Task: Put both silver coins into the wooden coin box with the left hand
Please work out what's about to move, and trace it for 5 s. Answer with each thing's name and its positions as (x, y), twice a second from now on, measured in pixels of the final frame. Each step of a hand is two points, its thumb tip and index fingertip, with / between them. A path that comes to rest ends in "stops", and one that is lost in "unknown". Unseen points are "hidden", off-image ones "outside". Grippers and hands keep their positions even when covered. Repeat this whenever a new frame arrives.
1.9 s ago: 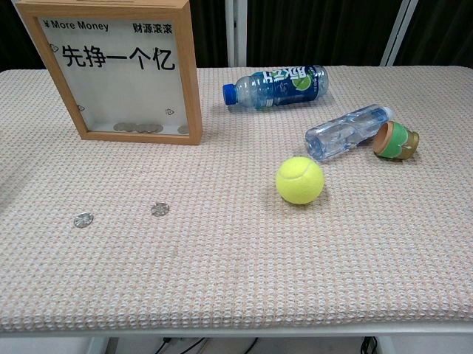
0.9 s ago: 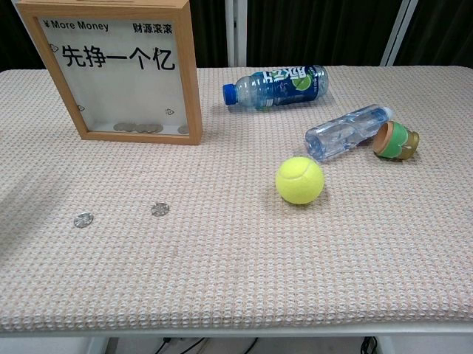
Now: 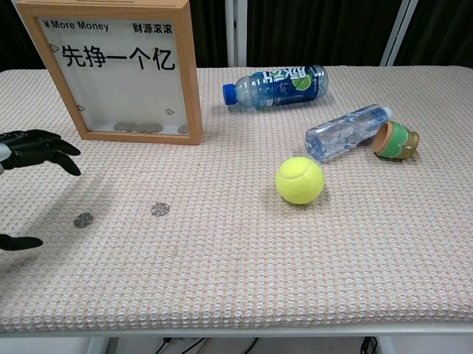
silver coin: (84, 220) (84, 220) (84, 220) (84, 220) (84, 220) (84, 217) (84, 219) (85, 218) (85, 215) (82, 206) (11, 117)
five-fingered robot hand: (42, 243)/(79, 175) (57, 242)/(81, 196) (68, 240)/(85, 208) (71, 236)/(87, 214) (75, 233)/(89, 216) (77, 229)/(90, 216) (82, 226)/(89, 210) (84, 221)/(86, 208) (85, 216)/(84, 209) (83, 207)/(80, 203) (7, 120)/(6, 114)

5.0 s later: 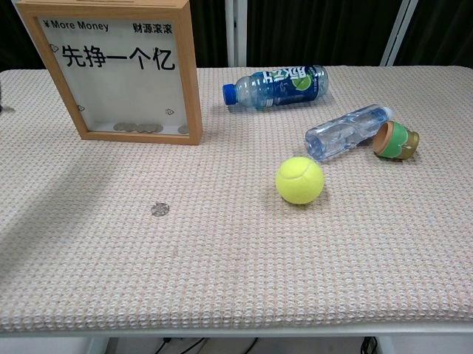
silver coin: (4, 109) hidden hidden hidden hidden hidden hidden (97, 125) stops
five-fingered robot hand: (0, 112)/(0, 106) outside outside outside outside (91, 0)/(96, 0) (89, 0)/(98, 0) outside outside (71, 192)/(100, 139) (109, 207)/(135, 163)

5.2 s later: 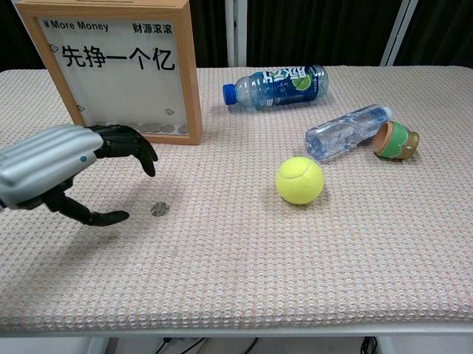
silver coin: (160, 209) (160, 209) (160, 209) (160, 209) (160, 209) (160, 209) (159, 212) (160, 212) (158, 207) (160, 207) (128, 159)
five-fingered robot hand: (129, 215)/(153, 176) (153, 218)/(171, 188) (151, 220)/(163, 200) (151, 217)/(163, 205) (152, 215)/(165, 206) (156, 212)/(167, 206) (160, 215)/(163, 208) (165, 218)/(164, 206) (162, 210)/(160, 202) (163, 209)/(159, 205) (131, 161)/(126, 157)

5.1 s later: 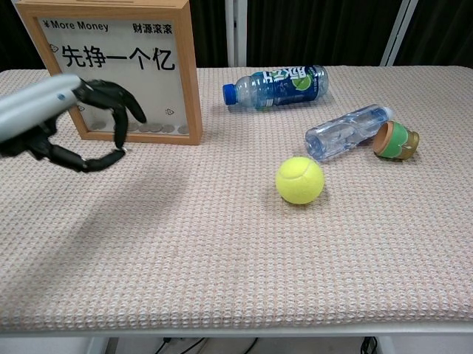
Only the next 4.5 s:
silver coin: (122, 150) hidden hidden hidden hidden hidden hidden (128, 90) (134, 127) (134, 127)
five-fingered robot hand: (124, 152)/(119, 148) outside outside outside outside outside (101, 0)/(102, 0) (96, 0)/(103, 0) outside outside

